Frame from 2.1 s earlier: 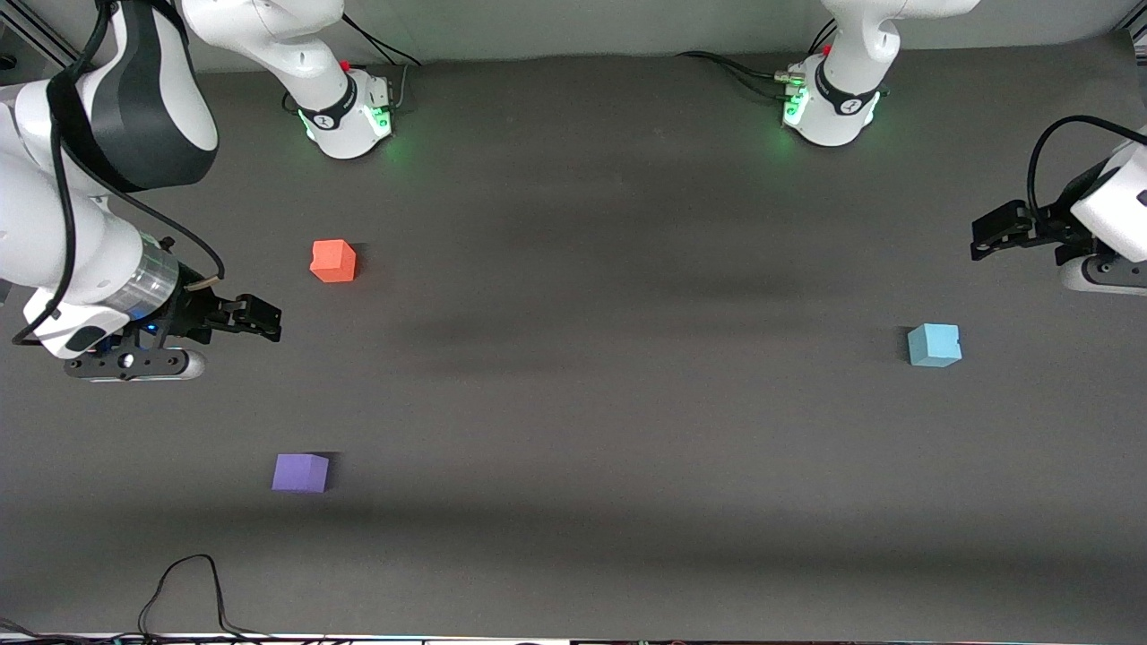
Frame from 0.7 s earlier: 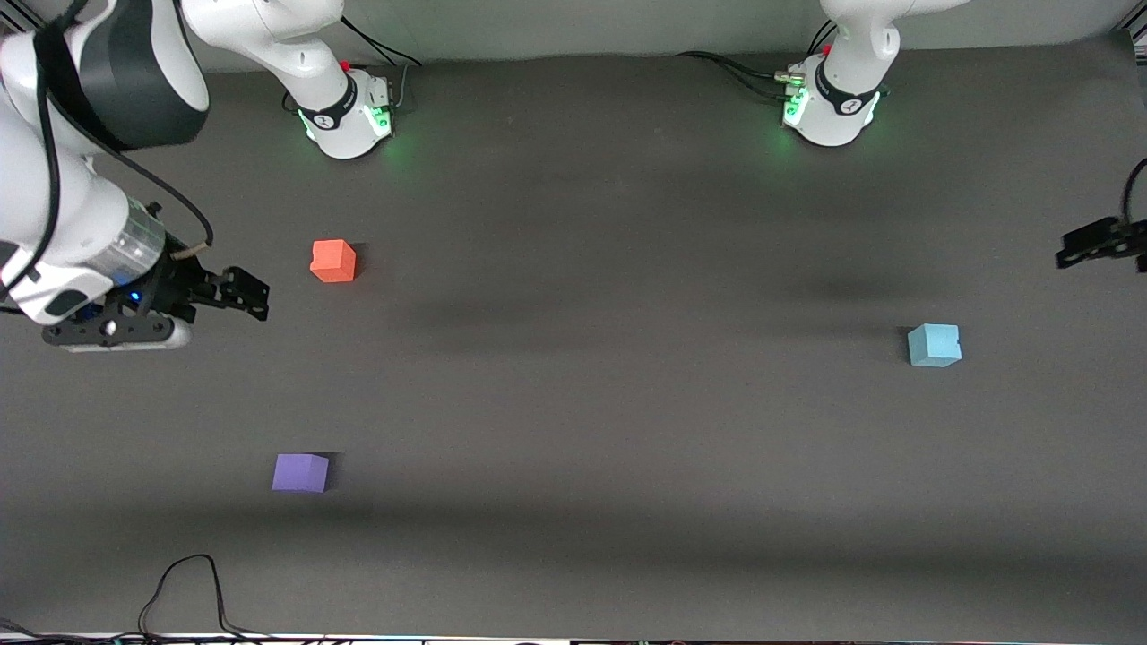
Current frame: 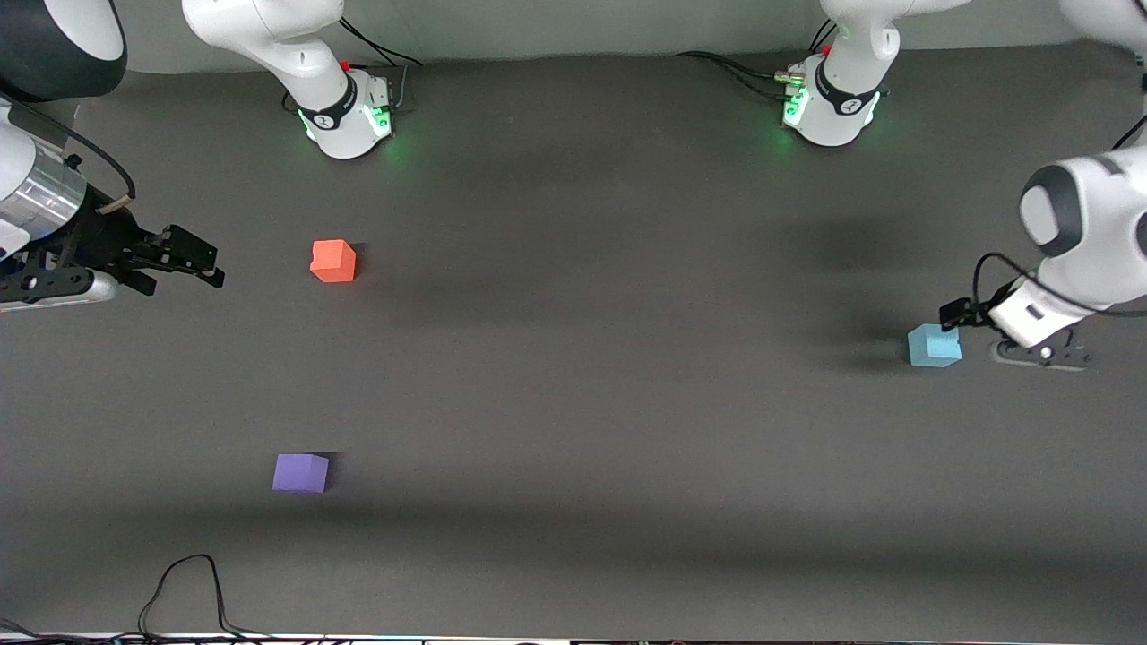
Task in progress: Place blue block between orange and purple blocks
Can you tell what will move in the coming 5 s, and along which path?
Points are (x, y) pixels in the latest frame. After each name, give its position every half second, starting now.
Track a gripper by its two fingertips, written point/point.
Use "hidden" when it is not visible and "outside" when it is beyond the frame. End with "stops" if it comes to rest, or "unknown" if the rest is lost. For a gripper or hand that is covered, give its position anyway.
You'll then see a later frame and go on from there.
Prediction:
light blue block: (934, 344) (934, 344) (926, 336) (918, 329) (860, 322) (733, 316) (606, 311) (552, 308) stops
robot's left gripper: (947, 327)/(1003, 332) (913, 350)/(963, 356) (919, 345)/(949, 349) (962, 339)/(996, 344) (781, 322)/(818, 322) (565, 308)/(595, 305) (530, 309)/(557, 308) (532, 319)/(576, 314) (623, 327)/(683, 321) (880, 319)/(947, 321) (1020, 286)/(1099, 291)
robot's right gripper: (156, 289)/(219, 282) (162, 291)/(225, 284) (180, 299)/(242, 291) (224, 318)/(287, 311) (220, 316)/(283, 309) (251, 318)/(313, 308) (262, 319)/(325, 309) (261, 313)/(324, 303) (275, 308)/(337, 298) (438, 271)/(496, 265) (504, 272)/(557, 269)

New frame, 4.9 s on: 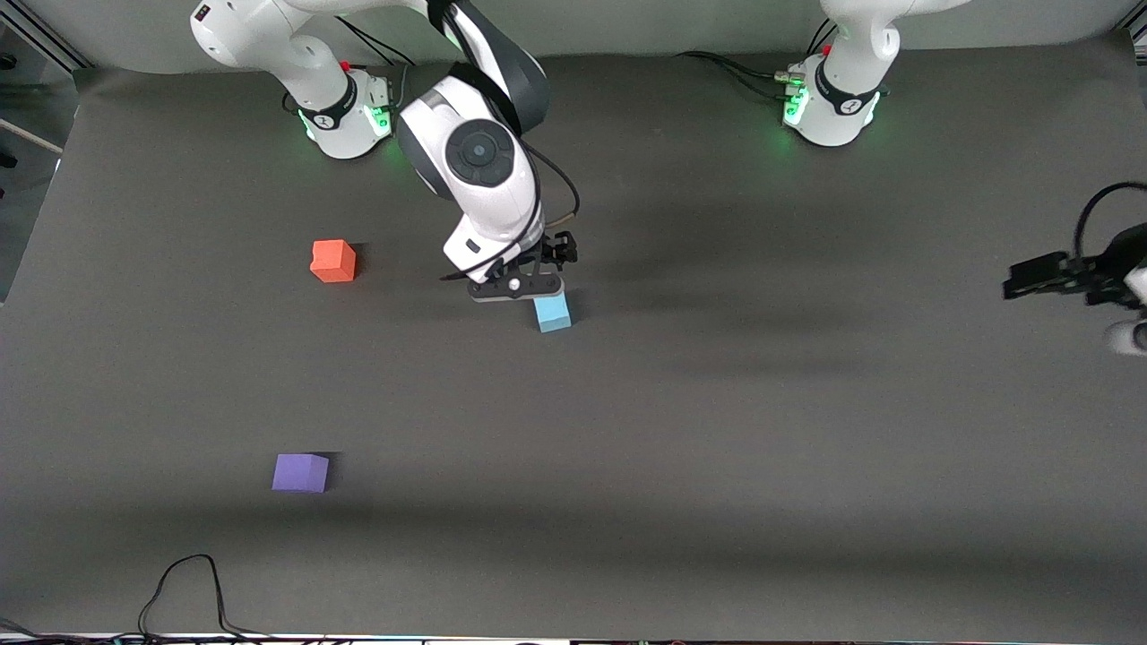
light blue block: (552, 308) (552, 308) hidden hidden hidden (453, 274) (317, 255) (211, 275) (267, 319) (299, 342) (307, 353)
robot's left gripper: (1007, 292)/(1083, 298) (1026, 272)/(1108, 277) (1006, 265)/(1090, 270) (997, 262)/(1080, 267) (996, 261)/(1078, 266) (994, 257)/(1076, 262) (993, 256)/(1075, 261) (987, 255)/(1069, 262) stops
robot's right gripper: (502, 269)/(556, 265) (526, 299)/(575, 295) (527, 312)/(573, 307) (535, 315)/(568, 312) (517, 312)/(546, 312) (436, 264)/(469, 262) (275, 260)/(310, 251) (180, 281)/(209, 271) (262, 328)/(287, 321) (279, 353)/(303, 347) (293, 362)/(313, 356)

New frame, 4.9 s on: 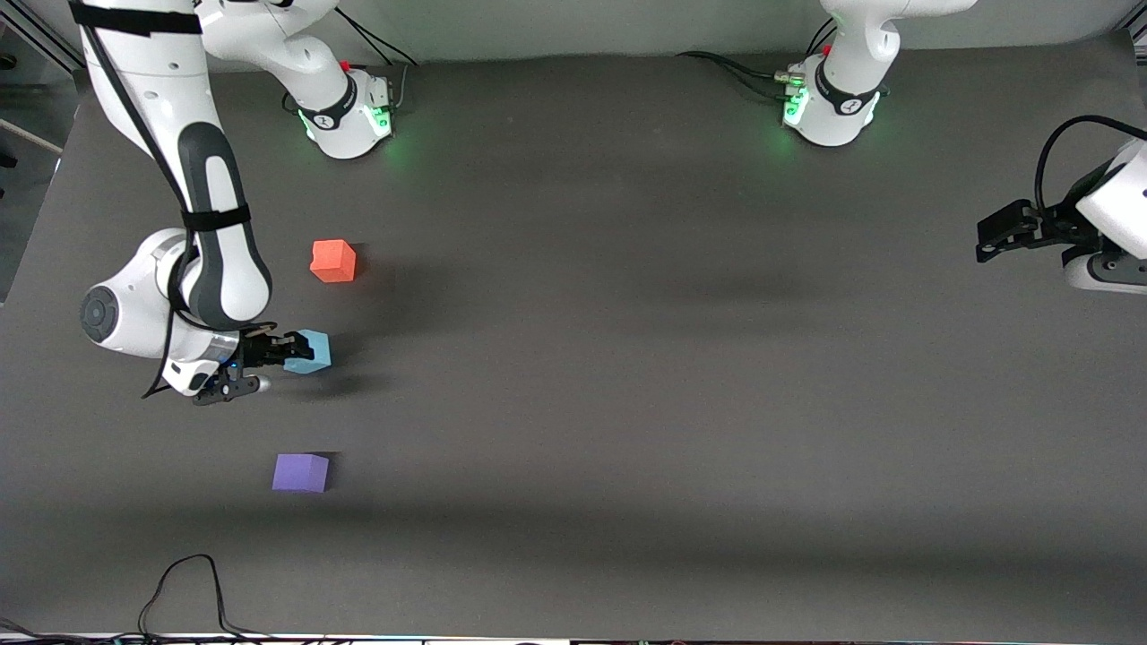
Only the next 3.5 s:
robot's right gripper: (289, 360)/(310, 354) (294, 367)/(315, 362) (285, 379)/(316, 374) (269, 377)/(312, 370) (243, 333)/(296, 321) (218, 283)/(279, 259) (195, 277)/(258, 254) (181, 282)/(244, 261)

